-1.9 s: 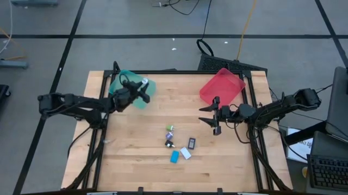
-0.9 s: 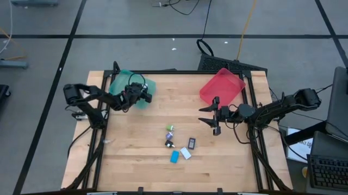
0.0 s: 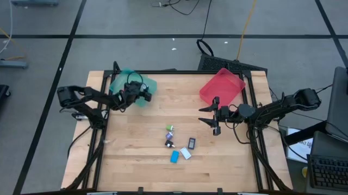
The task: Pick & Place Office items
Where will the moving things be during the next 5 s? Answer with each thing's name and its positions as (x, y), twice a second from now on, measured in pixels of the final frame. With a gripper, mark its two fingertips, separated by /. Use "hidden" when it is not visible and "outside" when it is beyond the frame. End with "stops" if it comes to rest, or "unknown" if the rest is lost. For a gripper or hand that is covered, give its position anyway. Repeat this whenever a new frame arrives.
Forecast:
robot's left gripper: (142, 84)/(149, 87) (144, 80)/(148, 83) (156, 98)/(158, 101) (154, 101)/(156, 103) (151, 98)/(154, 99) (155, 101)/(157, 103) (156, 100)/(158, 103) (157, 103)/(159, 106) (157, 103)/(159, 111) stops
robot's right gripper: (198, 118)/(198, 110) (198, 118)/(198, 110) (198, 118)/(198, 111) (198, 118)/(198, 111) (198, 118)/(198, 111) (198, 119)/(198, 111) (182, 127)/(182, 120) (170, 131)/(171, 122) (171, 131)/(172, 123) (171, 129)/(171, 125) (171, 126)/(171, 125)

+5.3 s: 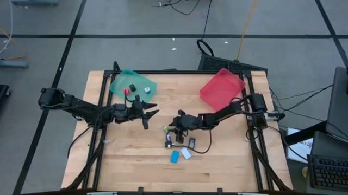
green charger plug: (167, 129) (167, 129) (167, 128) (169, 125) (172, 116) (170, 113) (170, 113) (169, 112) (160, 103) hidden hidden
robot's left gripper: (157, 105)/(159, 110) (157, 104)/(159, 110) (157, 104)/(159, 110) (157, 105)/(159, 109) (157, 105)/(159, 110) (159, 108)/(162, 113) (172, 110)/(175, 116) (174, 111)/(175, 114) (163, 102)/(165, 105) (138, 94)/(141, 96) (135, 95)/(139, 96)
robot's right gripper: (167, 129)/(168, 125) (165, 130)/(168, 121) (166, 133)/(167, 125) (167, 130)/(167, 126) (172, 116)/(172, 111) (169, 114)/(170, 110) (169, 114)/(170, 110) (170, 114)/(170, 110) (176, 114)/(178, 106) (193, 112)/(195, 105) (197, 112)/(199, 105)

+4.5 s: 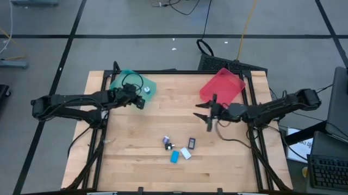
robot's left gripper: (138, 94)/(141, 96) (135, 95)/(139, 96) (135, 96)/(139, 97) (135, 95)/(140, 97) (139, 85)/(145, 88) (154, 90)/(156, 95) (161, 115)/(160, 121) (158, 120)/(158, 126) (128, 110)/(132, 113) (124, 106)/(127, 107) (121, 99)/(125, 100)

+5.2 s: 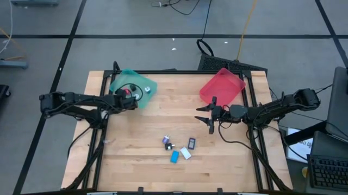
robot's left gripper: (121, 97)/(124, 98) (120, 98)/(123, 99) (131, 105)/(134, 106) (157, 133)/(158, 136) (167, 147)/(167, 151) (163, 135)/(169, 142) (151, 132)/(157, 138) (153, 131)/(159, 138) (160, 131)/(166, 137) stops
robot's right gripper: (195, 116)/(195, 109) (195, 116)/(195, 110) (195, 121)/(195, 115) (196, 128)/(195, 122) (198, 134)/(196, 127) stops

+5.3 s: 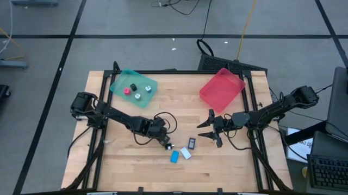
purple charger plug: hidden (172, 132) (186, 132) (186, 129) (187, 130) (189, 135) (194, 146) (195, 148) (194, 145) (191, 141) (189, 137)
robot's left gripper: (161, 131)/(164, 134) (170, 130)/(173, 134) (186, 131)/(187, 135) (187, 128)/(187, 132) (187, 129)/(187, 132) (187, 129)/(187, 136) (186, 134)/(184, 144) (184, 137)/(182, 148) (186, 139)/(185, 147) (187, 133)/(187, 141) (188, 130)/(188, 140)
robot's right gripper: (198, 134)/(196, 127) (197, 134)/(196, 127) (188, 131)/(189, 124) (185, 134)/(187, 125) (186, 132)/(187, 127) (188, 137)/(188, 132) (199, 152)/(198, 147) (197, 152)/(195, 148) (192, 146)/(191, 141) (189, 140)/(188, 135) (187, 140)/(187, 135)

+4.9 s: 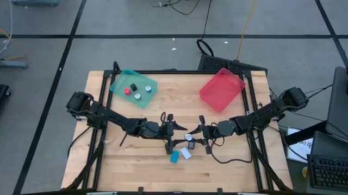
purple charger plug: (189, 137) (188, 136) (188, 134) (188, 134) (188, 134) (186, 133) (180, 125) (174, 117) (153, 97) (140, 87) (136, 87)
robot's left gripper: (187, 130)/(188, 140) (188, 127)/(190, 137) (190, 126)/(191, 135) (188, 129)/(190, 139) (187, 127)/(189, 137) (187, 128)/(188, 138) (187, 128)/(188, 133) (178, 115)/(179, 120) (150, 93)/(153, 96) (137, 84)/(140, 85) (136, 87)/(139, 88)

